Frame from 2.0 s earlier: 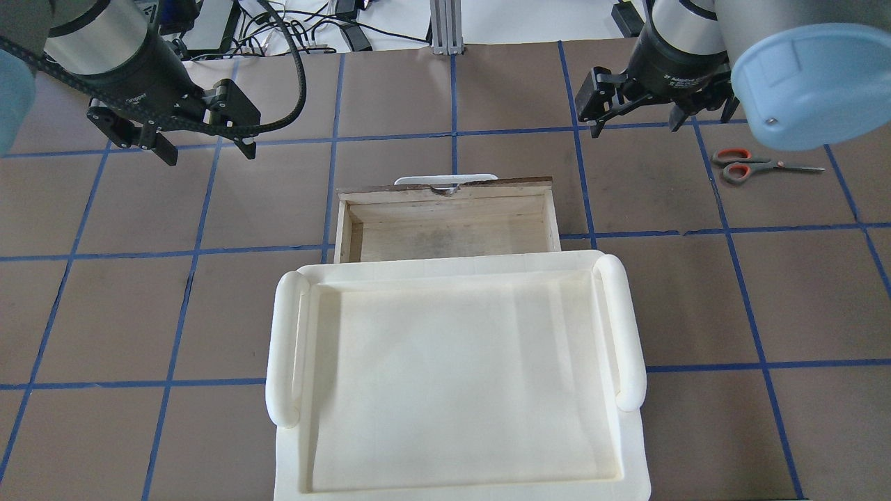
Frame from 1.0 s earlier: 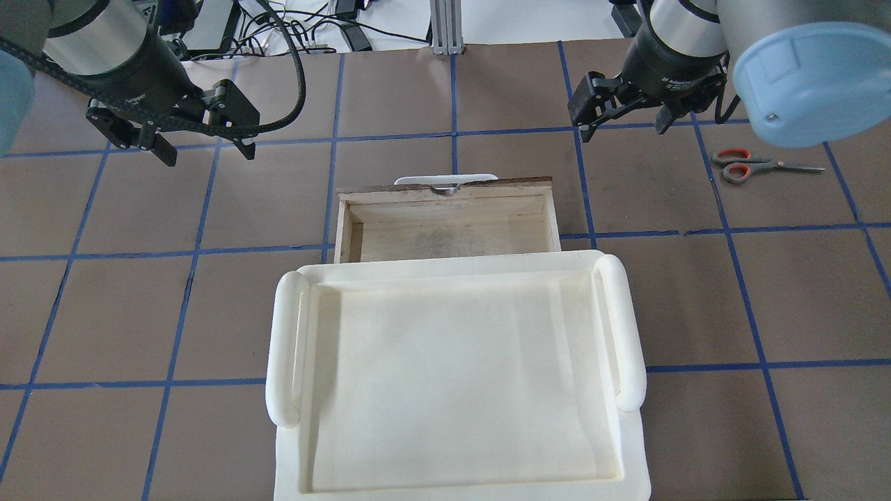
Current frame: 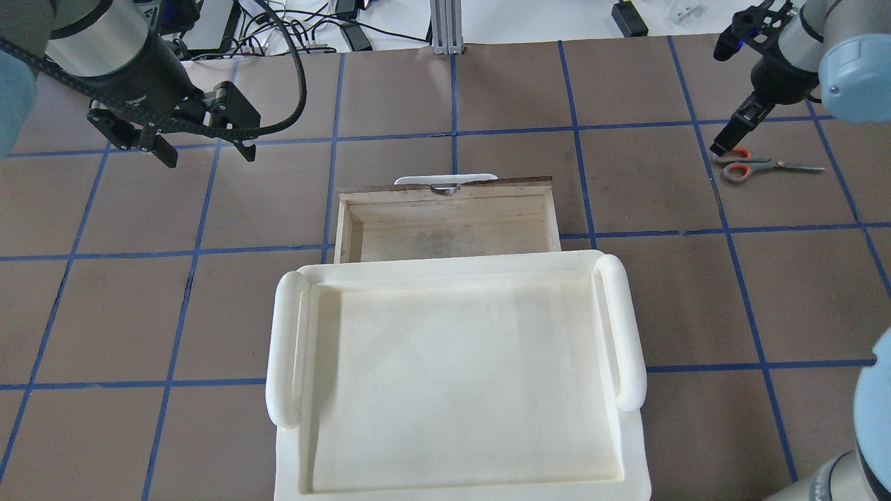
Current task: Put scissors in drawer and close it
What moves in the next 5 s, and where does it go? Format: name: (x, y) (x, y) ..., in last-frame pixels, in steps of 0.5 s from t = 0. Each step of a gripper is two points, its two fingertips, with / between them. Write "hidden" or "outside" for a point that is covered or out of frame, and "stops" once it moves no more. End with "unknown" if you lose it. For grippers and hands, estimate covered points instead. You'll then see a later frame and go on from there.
orange and grey scissors: (760, 166) (760, 166) (760, 166) (760, 166) (760, 166) (761, 168) (762, 170) (764, 169) (775, 158) (780, 138) (699, 136)
robot's right gripper: (720, 148)/(751, 114) (754, 168)/(759, 127) (777, 170)/(768, 131) (781, 183)/(771, 149) (778, 186)/(768, 153) (776, 184)/(767, 154) (775, 181)/(767, 155) (773, 173)/(769, 160) (785, 162)/(781, 148) (798, 142)/(793, 127) (745, 121)/(740, 105)

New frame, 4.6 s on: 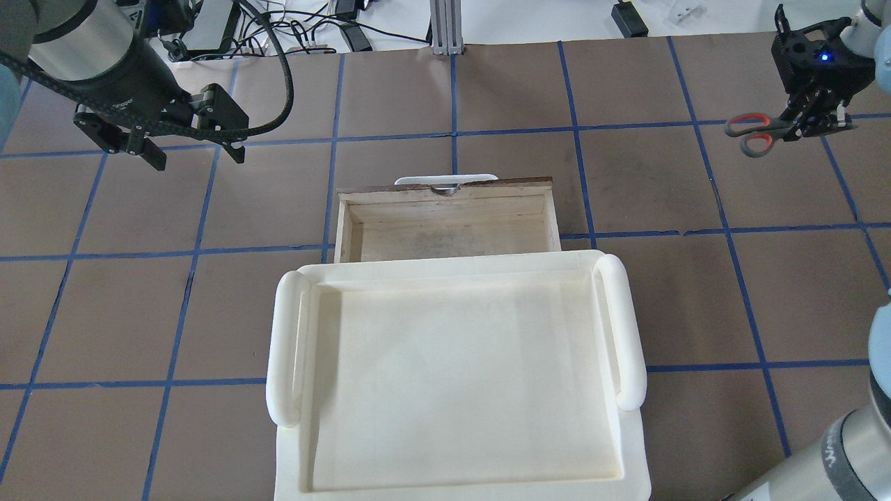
orange and grey scissors: (781, 132) (665, 137) (556, 145) (511, 179) (466, 213) (438, 239) stops
robot's left gripper: (168, 163)/(240, 157) (167, 164)/(239, 157) (166, 164)/(239, 157) (166, 165)/(239, 158) (166, 165)/(239, 158) (167, 165)/(239, 158) (167, 165)/(239, 158) (161, 164)/(234, 159) (160, 164)/(233, 158) (166, 150)/(237, 145) (216, 134)/(282, 129)
robot's right gripper: (792, 135)/(787, 119) (709, 121)/(704, 104) (560, 154)/(558, 136) (463, 205)/(462, 187) (448, 238)/(447, 221) (448, 244)/(446, 225) (450, 246)/(448, 203) (532, 171)/(545, 113) (618, 112)/(672, 66) (634, 113)/(710, 93) (625, 143)/(701, 129)

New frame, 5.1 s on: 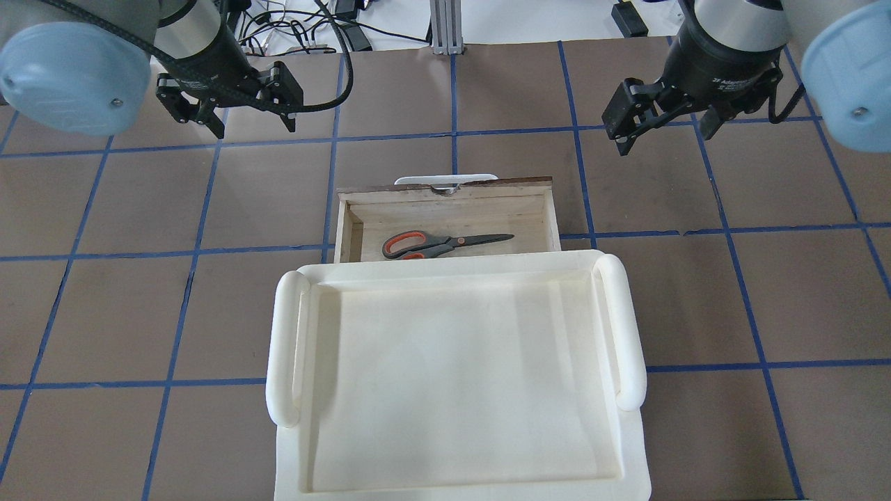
orange and grey scissors: (440, 245) (440, 245) (440, 245) (440, 245) (440, 245) (440, 249) (440, 258) (440, 266) hidden hidden hidden
wooden drawer with white handle: (447, 230) (447, 230) (447, 230) (447, 230) (447, 230) (447, 235) (447, 244) (447, 252) (447, 260) (447, 271) (446, 284)
robot's left gripper: (224, 133)/(289, 126) (302, 138)/(361, 127) (352, 153)/(405, 143) (376, 172)/(426, 164) (382, 184)/(432, 177) (379, 197)/(430, 190) (377, 202)/(430, 196) (379, 207)/(432, 200) (375, 217)/(429, 210) (374, 227)/(428, 220) (369, 241)/(424, 235)

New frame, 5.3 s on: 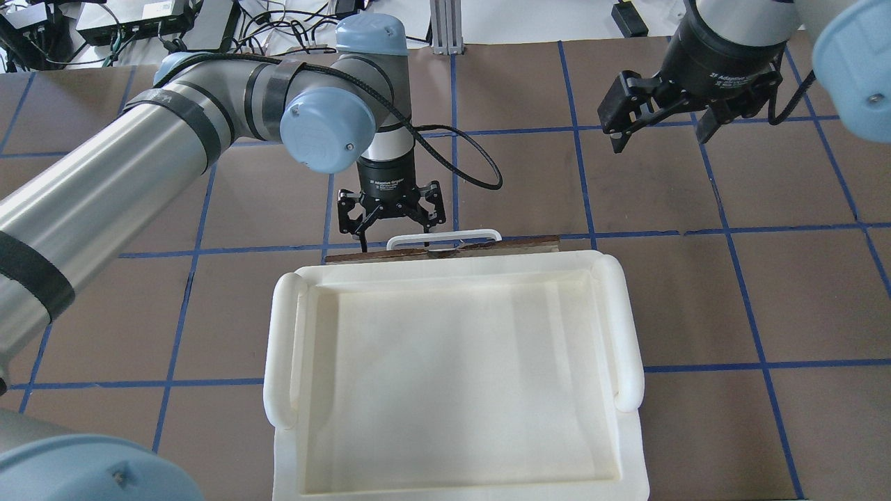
robot's left gripper: (367, 249)/(423, 243) (365, 261)/(421, 257) (362, 269)/(420, 266) (358, 279)/(416, 276) (359, 284)/(417, 282) (358, 273)/(417, 271) (329, 192)/(389, 184) (256, 105)/(321, 96) (181, 94)/(252, 86) (162, 115)/(235, 107) (161, 134)/(235, 126)

